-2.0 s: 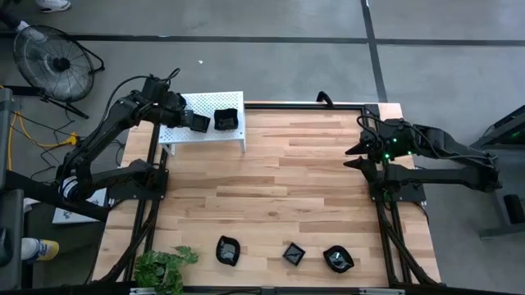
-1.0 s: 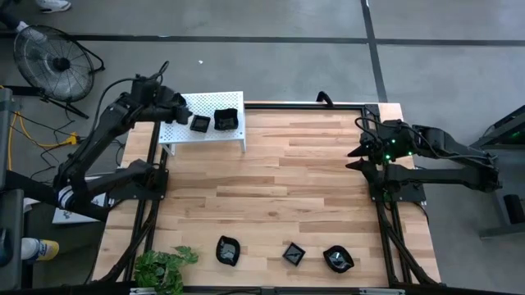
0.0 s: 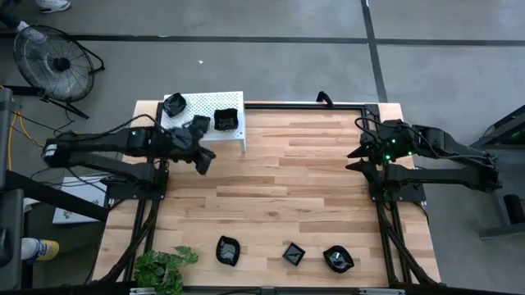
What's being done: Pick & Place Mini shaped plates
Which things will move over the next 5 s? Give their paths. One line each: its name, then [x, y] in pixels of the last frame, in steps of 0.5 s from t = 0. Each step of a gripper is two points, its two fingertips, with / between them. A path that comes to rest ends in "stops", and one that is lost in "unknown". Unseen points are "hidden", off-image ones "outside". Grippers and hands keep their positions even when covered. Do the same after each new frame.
black leaf-shaped mini plate: [228, 251] [228, 251] [228, 251] [228, 251] [228, 251] [228, 251] [229, 251] [229, 252] [230, 253] [233, 251] [237, 239]
robot's left gripper: [214, 153]/[216, 155] [218, 190]/[221, 192] [218, 219]/[221, 221] [218, 233]/[221, 235] [219, 237]/[222, 239] [220, 239]/[223, 241] [219, 240]/[223, 243] [220, 242]/[223, 244] [222, 243]/[222, 243] [225, 241]/[225, 241] [231, 230]/[231, 230]

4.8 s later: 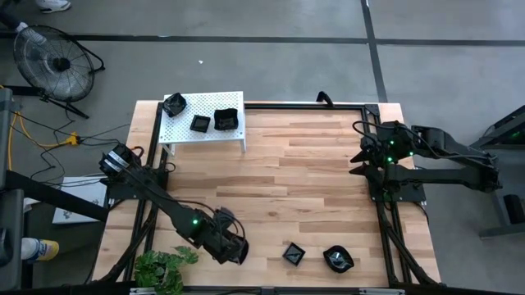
black leaf-shaped mini plate: [236, 249] [238, 224] [218, 178] [195, 135] [187, 111] [188, 106] [185, 103] [179, 100] [174, 97] stops
robot's left gripper: [229, 238]/[229, 238] [230, 210]/[230, 210] [211, 167]/[211, 167] [184, 118]/[184, 118] [174, 97]/[174, 97] [174, 102]/[174, 102] [174, 102]/[174, 102] [166, 96]/[166, 96] [165, 102]/[165, 102] [162, 106]/[162, 106] [159, 106]/[159, 106]
robot's right gripper: [348, 172]/[349, 162] [348, 172]/[349, 162] [348, 172]/[349, 162] [347, 169]/[350, 159] [346, 163]/[350, 154] [345, 160]/[350, 152] [345, 160]/[349, 151] stops

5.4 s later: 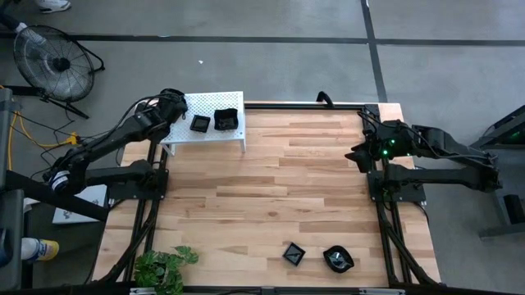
robot's left gripper: [162, 106]/[162, 106] [164, 107]/[164, 106] [166, 108]/[167, 107] [166, 108]/[166, 107] [164, 107]/[165, 105] [166, 112]/[171, 105] [172, 109]/[178, 102] [176, 112]/[181, 104] [165, 103]/[173, 98] [153, 97]/[163, 93] [156, 98]/[157, 98]
robot's right gripper: [344, 156]/[350, 150] [344, 156]/[350, 150] [344, 156]/[350, 150] [344, 156]/[350, 150] [344, 156]/[350, 150] [344, 156]/[350, 150] [344, 156]/[350, 150] [344, 157]/[350, 151] [343, 156]/[348, 149] [338, 153]/[343, 146] [335, 154]/[340, 147]

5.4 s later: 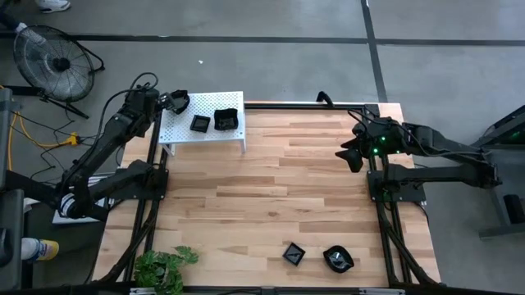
robot's left gripper: [153, 102]/[153, 102] [154, 104]/[154, 104] [164, 106]/[164, 106] [168, 104]/[168, 104] [168, 99]/[168, 99] [177, 90]/[177, 90] [176, 100]/[176, 100] [170, 103]/[170, 103] [170, 104]/[170, 104] [182, 97]/[185, 99] [203, 85]/[208, 90]
robot's right gripper: [335, 154]/[340, 147] [333, 152]/[338, 144] [333, 152]/[338, 144] [333, 152]/[338, 144] [332, 151]/[337, 143] [308, 153]/[311, 144] [279, 135]/[281, 125] [235, 114]/[238, 105] [214, 99]/[217, 92] [237, 104]/[239, 99] [267, 90]/[267, 84]

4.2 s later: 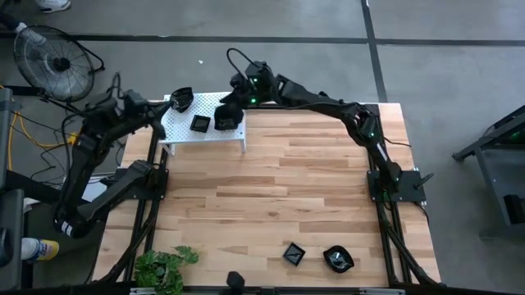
robot's left gripper: [171, 102]/[171, 102] [187, 94]/[192, 98] [207, 82]/[213, 88] [197, 85]/[202, 91] [190, 85]/[195, 91] [191, 89]/[197, 93] [189, 88]/[196, 91] stops
robot's right gripper: [217, 106]/[220, 99] [250, 97]/[252, 92] [277, 86]/[278, 80] [292, 82]/[293, 76] stops

